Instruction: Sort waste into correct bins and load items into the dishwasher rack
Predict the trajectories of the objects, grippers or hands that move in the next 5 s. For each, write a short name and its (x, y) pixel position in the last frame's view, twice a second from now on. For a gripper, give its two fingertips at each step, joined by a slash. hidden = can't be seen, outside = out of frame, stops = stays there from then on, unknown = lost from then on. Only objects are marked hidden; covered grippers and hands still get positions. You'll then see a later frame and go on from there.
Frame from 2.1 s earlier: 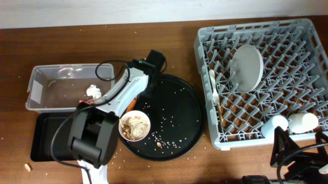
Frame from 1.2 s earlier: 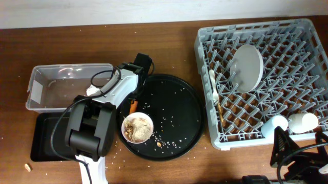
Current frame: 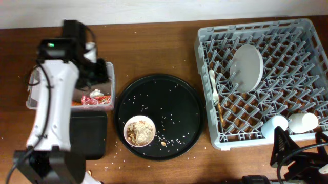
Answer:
orange carrot: (72, 102) (72, 102) (72, 102) (72, 102) (72, 102) (72, 102) (72, 102) (72, 102) (72, 102) (72, 102) (65, 100)
small white bowl: (139, 131) (139, 131) (139, 132) (115, 127) (90, 122) (82, 119) (88, 124) (115, 103) (148, 77) (211, 79) (220, 82)
rice and food scraps: (140, 132) (140, 133) (140, 133) (117, 138) (94, 143) (91, 142) (91, 143) (88, 142) (85, 140) (85, 140) (80, 141)
clear plastic bin: (71, 87) (71, 87) (71, 87) (71, 87) (71, 87) (71, 87) (71, 87) (71, 87) (71, 87) (71, 87) (64, 86)
black rectangular tray: (69, 136) (69, 136) (69, 136) (69, 136) (69, 136) (69, 136) (69, 136) (69, 136) (69, 136) (69, 136) (63, 139)
round black tray: (159, 117) (158, 118) (158, 119) (158, 119) (158, 119) (158, 119) (158, 119) (158, 119) (158, 119) (158, 119) (149, 118)
grey plate: (247, 68) (247, 68) (247, 68) (247, 68) (247, 68) (247, 68) (247, 68) (247, 68) (247, 68) (247, 68) (239, 67)
light blue cup: (274, 127) (274, 127) (274, 127) (274, 127) (274, 127) (274, 127) (274, 127) (274, 127) (274, 127) (274, 127) (262, 127)
white cup: (303, 123) (303, 123) (303, 123) (303, 123) (303, 123) (303, 123) (303, 123) (303, 123) (303, 123) (303, 123) (291, 126)
white plastic fork: (214, 87) (214, 87) (214, 87) (214, 87) (214, 87) (214, 87) (214, 87) (214, 87) (214, 87) (214, 87) (207, 84)
red wrapper: (95, 100) (95, 100) (95, 100) (95, 100) (95, 100) (95, 100) (95, 100) (95, 100) (95, 100) (95, 100) (86, 100)
crumpled white tissue: (96, 94) (96, 94) (96, 94) (96, 94) (96, 94) (96, 94) (96, 94) hidden hidden (96, 94) (89, 93)
robot's left gripper: (94, 83)/(109, 80) (147, 137)/(158, 140) (151, 137)/(151, 137) (97, 119)/(98, 119) (96, 121)/(96, 121) (92, 119)/(92, 119) (96, 122)/(96, 122) (105, 116)/(105, 116) (144, 86)/(144, 86) (226, 77)/(226, 77) (240, 88)/(245, 91)

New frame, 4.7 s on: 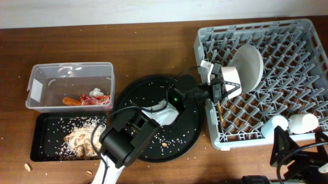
orange carrot: (72, 102) (59, 99) (53, 98) (53, 98) (53, 98) (53, 98) hidden hidden (53, 98) (53, 98) (55, 95)
small white bowl: (231, 82) (213, 82) (203, 81) (201, 81) (209, 90) (216, 99) stops
rice and food scraps: (85, 140) (76, 142) (73, 143) (72, 143) (72, 143) (72, 143) (72, 143) (72, 143) (72, 143) (72, 143) (73, 138)
clear plastic bin: (71, 87) (59, 85) (53, 84) (53, 84) (53, 84) (53, 84) (53, 84) (53, 84) (53, 84) (53, 84) (54, 81)
black rectangular tray: (69, 136) (59, 141) (55, 143) (54, 144) (54, 144) (54, 144) (54, 144) (54, 144) (54, 144) (54, 144) (57, 134)
round black tray: (158, 119) (143, 117) (136, 117) (136, 117) (136, 117) (138, 117) (142, 118) (147, 119) stops
grey dishwasher rack: (266, 83) (256, 84) (252, 85) (251, 85) (256, 86) (260, 87) stops
grey plate: (247, 68) (234, 66) (229, 65) (229, 65) (233, 70) (238, 75) stops
light blue cup: (274, 127) (253, 128) (244, 128) (244, 129) (259, 129) (274, 129) stops
white cup: (303, 123) (282, 129) (273, 131) (274, 131) (288, 125) (301, 120) stops
white plastic fork: (214, 87) (203, 82) (197, 80) (197, 80) (203, 88) (209, 97) stops
red wrapper: (95, 100) (80, 100) (72, 100) (72, 100) (72, 100) (72, 100) hidden hidden (72, 100) (72, 100) (75, 96)
crumpled white tissue: (96, 94) (84, 93) (79, 93) (78, 93) (78, 93) (78, 93) hidden hidden (78, 93) (78, 93) (80, 89)
robot's left gripper: (241, 86)/(241, 86) (226, 81)/(234, 86) (208, 74)/(215, 71) (178, 93)/(184, 92) (199, 117)/(199, 117) (171, 119)/(171, 119) (162, 116)/(166, 117) (87, 107)/(88, 107) (42, 153)/(42, 153) (51, 131)/(51, 131) (73, 110)/(73, 110)

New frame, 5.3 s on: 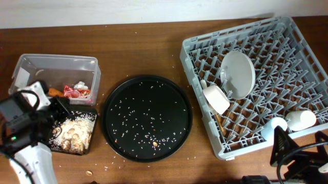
robot's left gripper: (67, 101)/(69, 100) (53, 118)/(89, 119) (52, 119)/(88, 119) (52, 119)/(88, 119) (57, 118)/(93, 121) (90, 110)/(121, 119) (94, 114)/(122, 121) stops
robot's right gripper: (276, 127)/(315, 132) (276, 127)/(315, 132) (257, 115)/(290, 115) (217, 117)/(240, 109) stops

